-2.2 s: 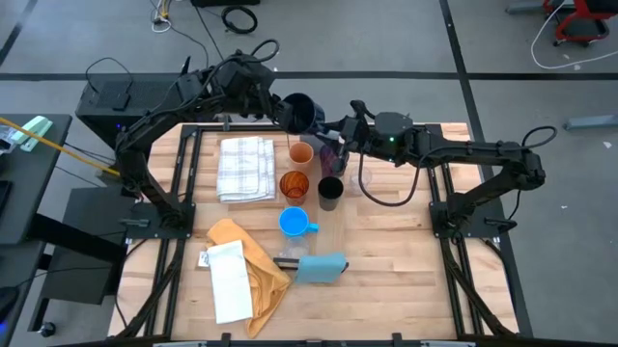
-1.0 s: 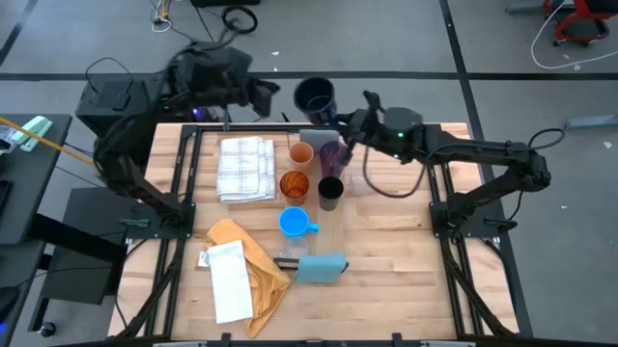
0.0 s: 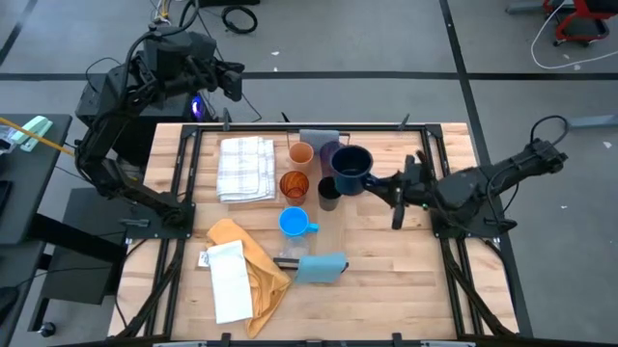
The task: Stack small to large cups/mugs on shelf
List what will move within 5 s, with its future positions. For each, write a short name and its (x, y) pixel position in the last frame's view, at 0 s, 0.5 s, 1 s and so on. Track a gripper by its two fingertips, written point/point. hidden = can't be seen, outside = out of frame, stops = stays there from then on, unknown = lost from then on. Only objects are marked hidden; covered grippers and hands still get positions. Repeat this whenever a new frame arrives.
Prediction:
dark blue mug: (352, 170) (351, 200) (353, 209) (347, 219) (341, 223) (336, 224) (335, 225) (337, 223) (340, 221) stops
robot's right gripper: (367, 184)/(367, 181) (368, 214)/(368, 210) (368, 222)/(368, 219) (364, 231)/(364, 228) (353, 234)/(354, 231) (350, 235)/(350, 232) (348, 237)/(349, 234) (349, 237)/(349, 234) (349, 240)/(349, 237) (345, 241)/(345, 239) (343, 242)/(343, 241)

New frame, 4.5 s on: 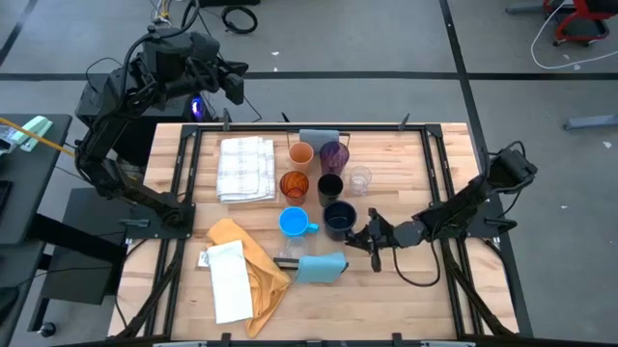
robot's right gripper: (345, 241)/(345, 239) (343, 242)/(343, 241) (340, 250)/(340, 249) (328, 257)/(328, 257) (328, 255)/(328, 254) (329, 253)/(328, 252) (329, 252)/(329, 249) (330, 252)/(329, 248) (332, 251)/(332, 247) (333, 250)/(332, 246) (336, 247)/(336, 243)

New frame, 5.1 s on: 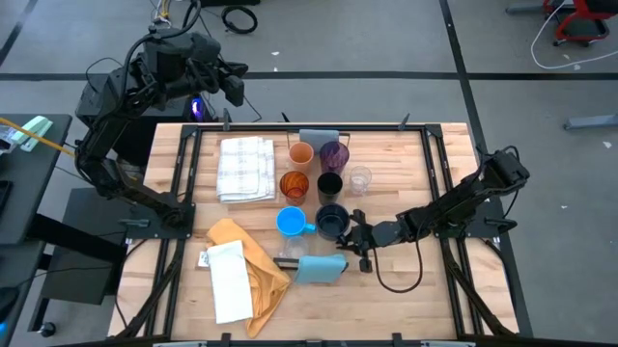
robot's right gripper: (336, 247)/(336, 243) (337, 248)/(337, 243) (339, 248)/(338, 240) (344, 247)/(344, 238) (347, 245)/(346, 236) (371, 231)/(372, 222) (377, 187)/(381, 181) (370, 168)/(374, 164) (355, 164)/(360, 160) (370, 164)/(376, 161) (369, 172)/(375, 169)

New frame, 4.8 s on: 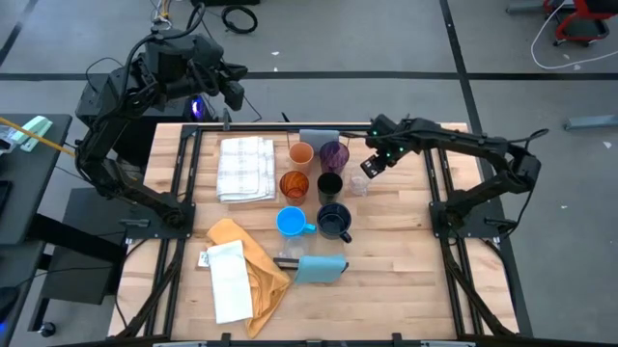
clear plastic cup: (359, 180) (358, 181) (358, 182) (361, 183) (371, 186) (372, 195) (360, 212) (348, 229) (340, 240) (339, 242) (338, 245)
robot's right gripper: (371, 169)/(376, 166) (366, 171)/(371, 168) (364, 174)/(369, 171) (366, 173)/(366, 173) (371, 173)/(371, 173) (389, 181)/(390, 181) (371, 208)/(371, 208) (350, 214)/(350, 214) (345, 226)/(345, 226) (342, 230)/(342, 229) (339, 233)/(339, 233)

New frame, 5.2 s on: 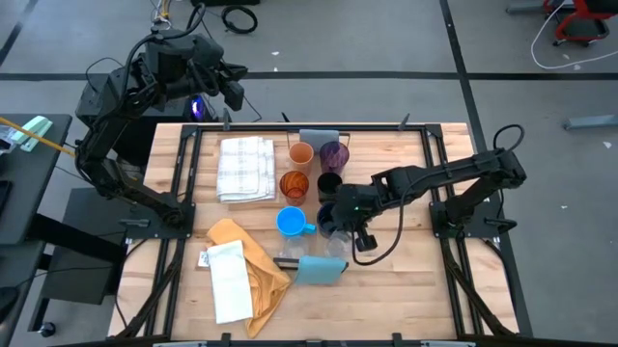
robot's right gripper: (338, 231)/(338, 231) (333, 234)/(333, 234) (330, 240)/(330, 240) stops

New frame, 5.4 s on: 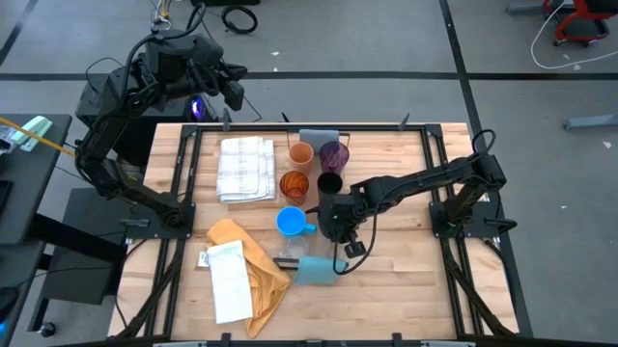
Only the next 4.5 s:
robot's left gripper: (246, 69)/(247, 70) (247, 71)/(249, 73) (307, 98)/(308, 101) (324, 154)/(325, 156) (307, 144)/(307, 145) (304, 131)/(304, 132) (305, 134)/(305, 135) (305, 134)/(305, 135) (305, 135)/(306, 137) (303, 128)/(303, 129)
robot's right gripper: (332, 243)/(330, 238) (333, 235)/(330, 229) (375, 200)/(374, 194) (409, 188)/(409, 183) (409, 190)/(409, 185) (401, 191)/(400, 186) (399, 186)/(399, 180) (391, 199)/(390, 195) (385, 203)/(384, 200) (384, 201)/(384, 200)

